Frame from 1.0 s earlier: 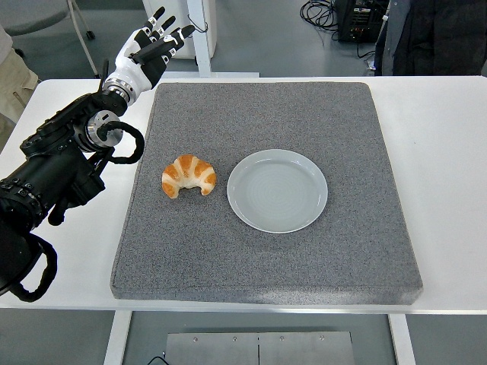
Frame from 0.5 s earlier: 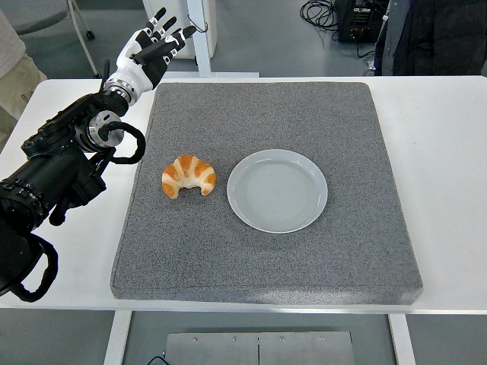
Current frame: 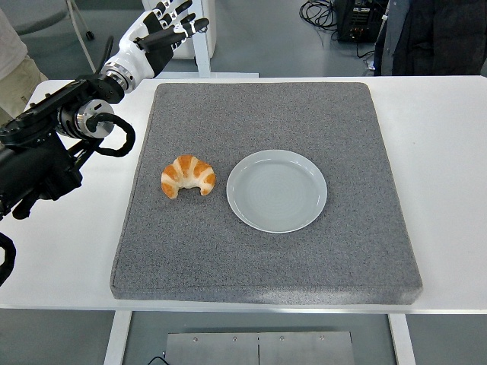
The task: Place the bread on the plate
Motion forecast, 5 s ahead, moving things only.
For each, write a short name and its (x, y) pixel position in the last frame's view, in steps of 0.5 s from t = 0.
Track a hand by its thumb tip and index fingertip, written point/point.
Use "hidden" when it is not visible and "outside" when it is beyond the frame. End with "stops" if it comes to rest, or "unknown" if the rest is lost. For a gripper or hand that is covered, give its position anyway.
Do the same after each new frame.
croissant: (189, 175) (189, 175) (189, 175) (189, 175) (189, 175) (189, 175) (190, 173) (190, 169) (188, 128) (194, 81) (225, 42)
white and black robot hand: (208, 21)/(175, 0) (224, 48)/(206, 0) (212, 115)/(226, 34) (197, 164)/(234, 93) (188, 189)/(230, 129) (188, 195)/(230, 139) (192, 191)/(228, 146) (195, 183)/(219, 157) (194, 141)/(215, 121) (200, 95)/(223, 72) (232, 57)/(260, 34)

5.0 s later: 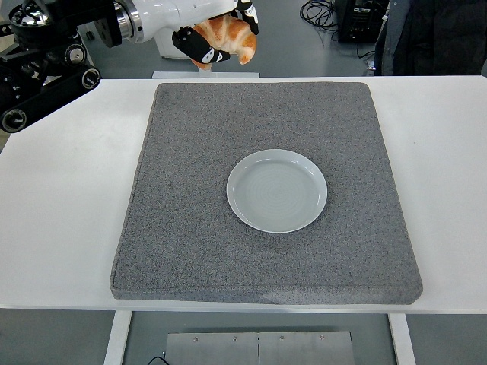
croissant: (223, 41) (282, 68) (319, 119) (307, 166) (287, 184) (278, 187) (273, 186) stops
white and black robot hand: (230, 56)/(257, 33) (286, 84)/(318, 66) (321, 132)/(353, 120) (308, 176)/(338, 169) (289, 194)/(317, 188) (280, 198)/(307, 190) (267, 197)/(316, 174) (273, 168)/(333, 119) (287, 111)/(325, 38) (265, 66)/(267, 0) (227, 36)/(203, 0)

